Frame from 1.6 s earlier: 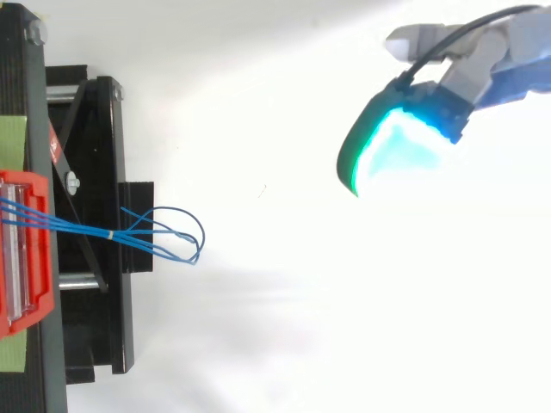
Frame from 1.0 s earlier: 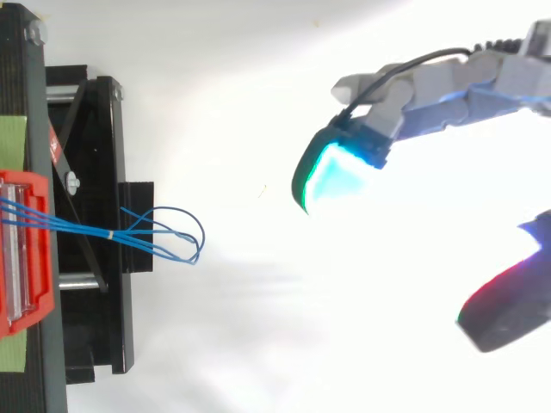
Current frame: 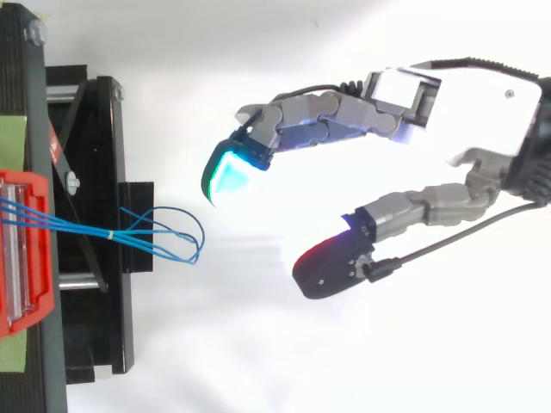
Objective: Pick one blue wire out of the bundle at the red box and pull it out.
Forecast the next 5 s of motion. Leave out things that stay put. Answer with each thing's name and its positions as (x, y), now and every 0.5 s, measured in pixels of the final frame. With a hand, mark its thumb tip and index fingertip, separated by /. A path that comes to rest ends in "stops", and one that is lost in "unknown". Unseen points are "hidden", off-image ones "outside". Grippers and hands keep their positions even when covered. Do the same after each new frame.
blue wire bundle: (107, 233) (107, 233) (107, 233) (107, 233) (110, 237) (111, 245) (110, 252) (110, 252) (112, 252) (120, 247) (120, 250)
robot hand: (288, 264)/(225, 212) (244, 263)/(190, 214) (199, 263)/(155, 217) (168, 266)/(132, 221) (139, 292)/(115, 246) (125, 299)/(111, 264) (121, 291)/(114, 272) (119, 289)/(112, 272) (117, 291)/(110, 274) (109, 285)/(118, 272) (108, 289)/(116, 276)

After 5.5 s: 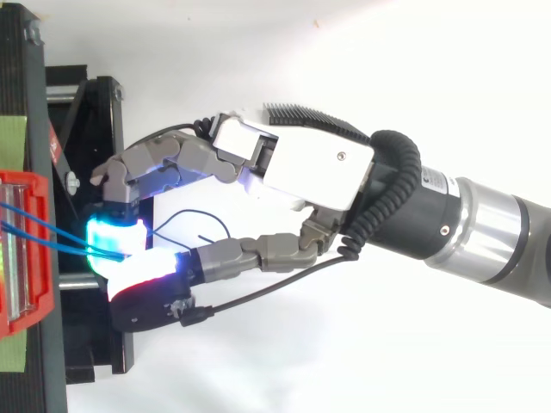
robot hand: (108, 291)/(116, 278) (106, 288)/(115, 275) (104, 283)/(118, 274) (114, 311)/(120, 279) (100, 268)/(124, 274) (106, 294)/(124, 281) (104, 287)/(125, 278) (104, 283)/(124, 275) (106, 291)/(124, 277) (105, 289)/(126, 275) (103, 280)/(126, 278)

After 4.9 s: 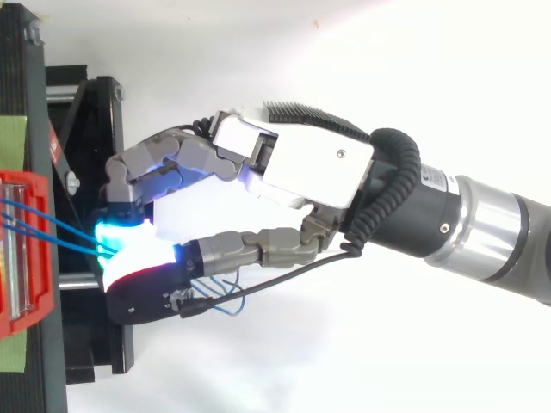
robot hand: (103, 281)/(126, 279) (102, 275)/(126, 275) (104, 286)/(125, 277) (106, 296)/(125, 279) (113, 315)/(128, 283) (114, 313)/(129, 286) (111, 301)/(130, 286) (114, 310)/(133, 289) (107, 293)/(134, 287) (115, 313)/(136, 289) (124, 332)/(136, 292)

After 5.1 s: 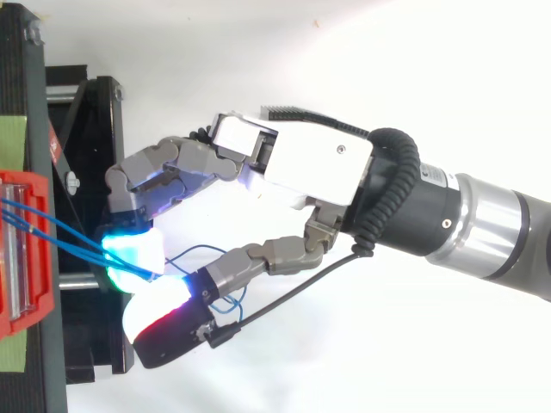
blue wire bundle: (127, 264) (127, 263) (127, 260) (125, 258) (123, 258) (121, 257) (120, 256) (120, 251) stops
robot hand: (126, 336)/(135, 293) (122, 331)/(130, 290) (111, 300)/(127, 285) (110, 298)/(124, 282) (113, 304)/(121, 280) (116, 309)/(122, 280) (117, 308)/(123, 280) (114, 298)/(120, 272) (112, 288)/(118, 263) (111, 284)/(114, 262) (113, 289)/(114, 271)

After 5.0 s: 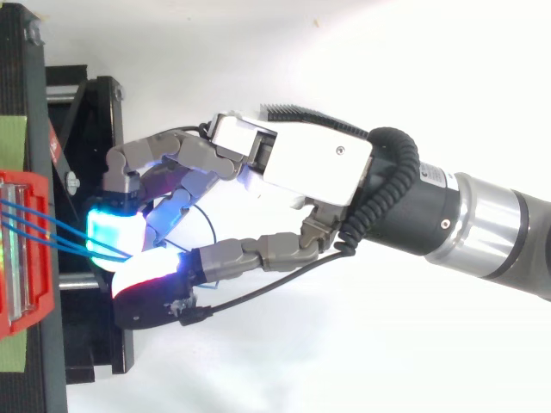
robot hand: (113, 289)/(114, 271) (116, 293)/(114, 265) (120, 311)/(118, 265) (106, 281)/(123, 261) (113, 295)/(121, 266) (113, 297)/(122, 266) (108, 287)/(122, 263) (112, 298)/(121, 265) (102, 266)/(121, 261) (108, 282)/(121, 267) (111, 285)/(118, 265)

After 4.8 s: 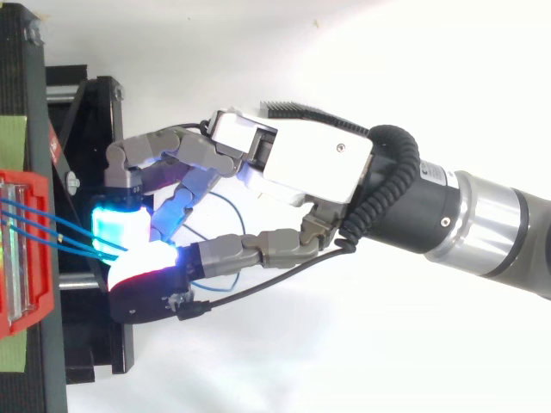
blue wire bundle: (127, 249) (123, 250) (121, 247) (120, 245) (119, 249) (119, 251) (120, 252) (120, 253) (121, 256) stops
robot hand: (108, 282)/(120, 267) (115, 288)/(117, 261) (115, 286)/(114, 258) (114, 283)/(112, 256) (121, 314)/(112, 258) (117, 295)/(112, 264) (113, 288)/(113, 265) (110, 286)/(115, 265) (109, 288)/(117, 266) (112, 292)/(117, 269) (111, 292)/(116, 268)

